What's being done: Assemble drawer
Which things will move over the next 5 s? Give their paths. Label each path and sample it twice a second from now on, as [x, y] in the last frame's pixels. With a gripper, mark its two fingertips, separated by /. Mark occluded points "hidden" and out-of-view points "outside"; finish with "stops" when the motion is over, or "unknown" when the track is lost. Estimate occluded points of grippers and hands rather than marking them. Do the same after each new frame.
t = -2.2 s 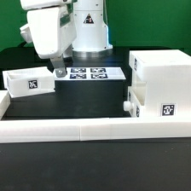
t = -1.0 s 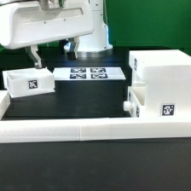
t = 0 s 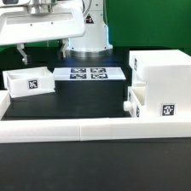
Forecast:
white drawer with knob: [29, 82] [29, 82] [29, 82] [29, 82] [29, 82] [34, 78] [52, 65] [60, 67] [72, 71] [85, 76] [99, 82]
gripper: [30, 63]/[57, 59] [31, 64]/[58, 60] [32, 76]/[57, 72] [34, 83]/[58, 79] [45, 81]/[48, 81] [51, 79]/[53, 79] [69, 64]/[70, 63] [75, 64]/[77, 64] [78, 69]/[79, 68] [82, 73]/[82, 73] [89, 79]/[89, 78]

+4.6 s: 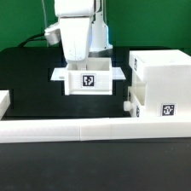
white drawer with knob: [88, 76] [102, 83] [104, 84] [112, 85] [116, 87] [118, 87] [121, 88] [123, 88] stops
gripper: [82, 73]/[82, 73] [90, 79]/[90, 78] [92, 80]/[92, 79] [99, 81]/[99, 80] [101, 83]/[101, 82] [104, 83]/[103, 82] [107, 83]/[107, 82] [109, 84]/[108, 83] [112, 86]/[110, 79] [113, 76]/[109, 67] [88, 70]/[86, 62]

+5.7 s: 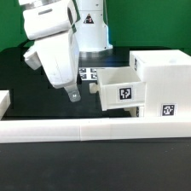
white drawer with knob: [123, 88] [123, 88] [124, 88] [127, 87] [129, 86] [137, 86] [140, 86] [140, 86] [142, 85] [146, 85] [153, 86]
gripper: [75, 98]/[76, 85] [90, 98]/[90, 85] [96, 100]/[95, 87] [100, 99]/[100, 85] [101, 101]/[100, 88] [111, 101]/[104, 90] [113, 101]/[106, 90] [111, 102]/[105, 90] [117, 100]/[109, 89] [116, 102]/[109, 91] [125, 102]/[119, 93]

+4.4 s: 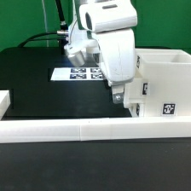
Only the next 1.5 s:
white drawer with knob: [144, 84] [152, 86] [157, 85] [160, 85]
gripper: [117, 100]/[109, 90] [126, 101]/[119, 93] [132, 102]/[125, 93] [121, 101]/[113, 91]

